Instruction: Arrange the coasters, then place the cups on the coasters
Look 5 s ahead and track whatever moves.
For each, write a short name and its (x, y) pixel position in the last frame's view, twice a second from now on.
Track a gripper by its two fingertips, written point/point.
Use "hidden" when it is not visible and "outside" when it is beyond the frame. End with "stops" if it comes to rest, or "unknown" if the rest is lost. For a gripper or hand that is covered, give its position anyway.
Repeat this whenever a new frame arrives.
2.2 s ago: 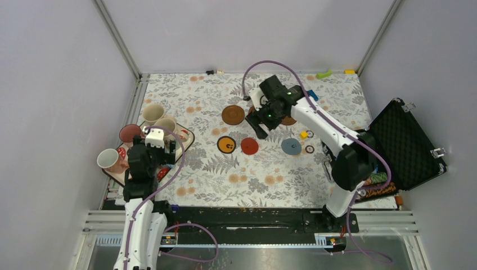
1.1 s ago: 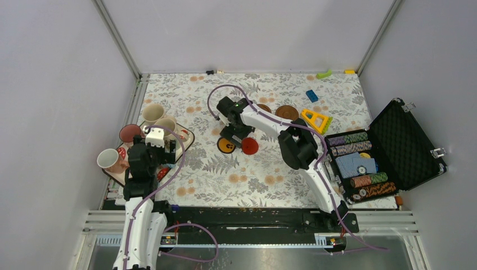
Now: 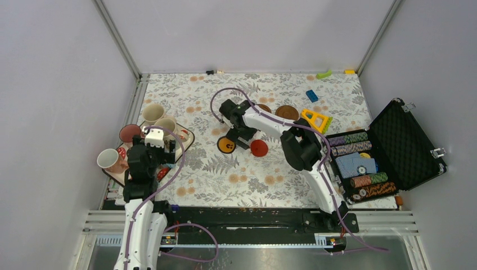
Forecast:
cream patterned mug: (167, 131) (167, 131) (167, 131) (167, 131) (167, 131) (167, 131) (166, 130) (175, 130) (226, 128) (280, 125) (283, 110)
robot's left gripper: (148, 143)/(172, 146) (124, 139)/(150, 138) (125, 125)/(152, 130) (161, 124)/(182, 134) (133, 145)/(158, 145) (136, 154)/(157, 150) (135, 149)/(157, 147) stops
robot's right gripper: (249, 146)/(259, 130) (275, 134)/(290, 114) (277, 167)/(287, 148) (274, 167)/(284, 148) (210, 134)/(218, 113) (188, 147)/(193, 128) (176, 140)/(179, 126) (179, 135)/(180, 131) (242, 132)/(243, 128) (290, 141)/(292, 138) (294, 114)/(297, 112)

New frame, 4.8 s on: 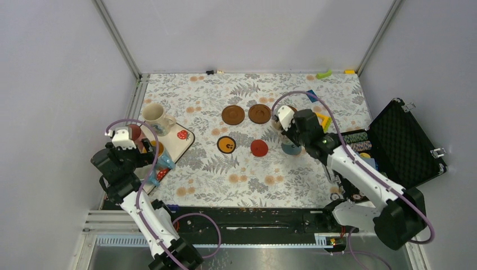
cream patterned mug: (283, 122) (283, 90) (286, 95) (288, 101) (289, 104) (289, 106) stops
robot's right gripper: (292, 132)/(295, 129) (290, 93)/(293, 91) (289, 100)/(293, 98) (292, 104)/(296, 103) (293, 108)/(297, 106) (294, 109)/(298, 108) (294, 111)/(298, 109) (295, 117)/(298, 116) (285, 121)/(302, 115) (284, 93)/(307, 81) (202, 117)/(213, 98)

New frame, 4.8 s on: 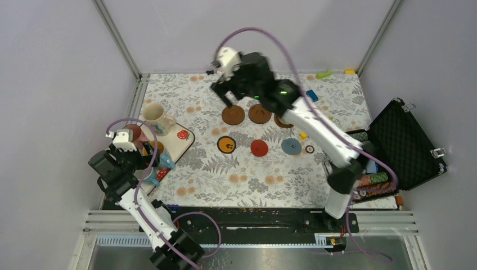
robot's left gripper: (138, 150)/(159, 149) (139, 149)/(161, 150) (111, 148)/(135, 141) (106, 148)/(131, 140) (143, 140)/(166, 142) (148, 144)/(171, 149) stops
robot's right gripper: (218, 95)/(234, 75) (200, 141)/(207, 123) (208, 153)/(215, 137) (230, 151)/(238, 131) (226, 144)/(235, 124) (198, 146)/(204, 128) (191, 152)/(197, 137) (216, 173)/(223, 159) (241, 174)/(245, 154) (269, 178)/(272, 155) (264, 174)/(269, 153)

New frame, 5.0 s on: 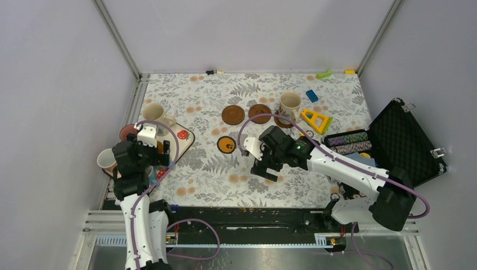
blue mug with yellow inside: (159, 154) (159, 154) (159, 154) (159, 154) (159, 154) (159, 154) (159, 154) (159, 154) (162, 153) (189, 140) (217, 127)
robot's right gripper: (264, 175)/(269, 154) (264, 169)/(270, 148) (263, 170)/(270, 148) (263, 171)/(270, 150) (221, 148)/(230, 129) (178, 148)/(188, 132) (168, 165)/(176, 149) (166, 167)/(172, 151) (169, 161)/(169, 160) (177, 159)/(178, 157) (223, 132)/(224, 130)

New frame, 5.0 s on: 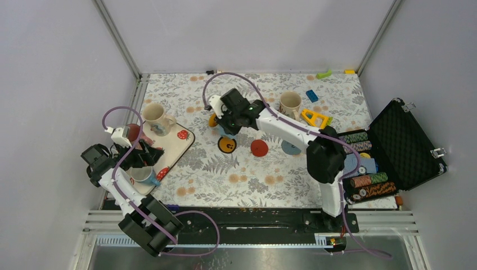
blue mug with yellow inside: (221, 125) (239, 108) (258, 91) (256, 92) (256, 93) (256, 97) (256, 99) (259, 104) (267, 105) (264, 103) (262, 103)
robot's right gripper: (226, 131)/(227, 129) (254, 104)/(256, 102) (258, 94)/(260, 93) (255, 96)/(257, 95) (254, 98)/(256, 97) (256, 101)/(258, 100) (254, 105)/(256, 104) (256, 116)/(258, 115) (263, 118)/(269, 115) (264, 111)/(267, 110) (261, 110)/(265, 109)

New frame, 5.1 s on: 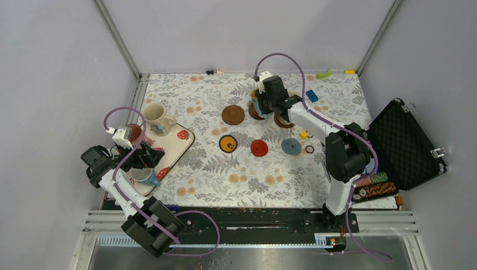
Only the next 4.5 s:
blue mug with yellow inside: (262, 103) (261, 107) (261, 111) (260, 113) (260, 114) (261, 110) (256, 100) (244, 99) (247, 100) (254, 98)
robot's right gripper: (260, 107)/(263, 106) (255, 103)/(258, 101) (251, 109)/(254, 108) (250, 117)/(252, 116) (250, 117)/(252, 117) (252, 112)/(254, 111) (246, 95)/(247, 94) (232, 98)/(234, 97) (236, 101)/(238, 100) (243, 99)/(245, 98)

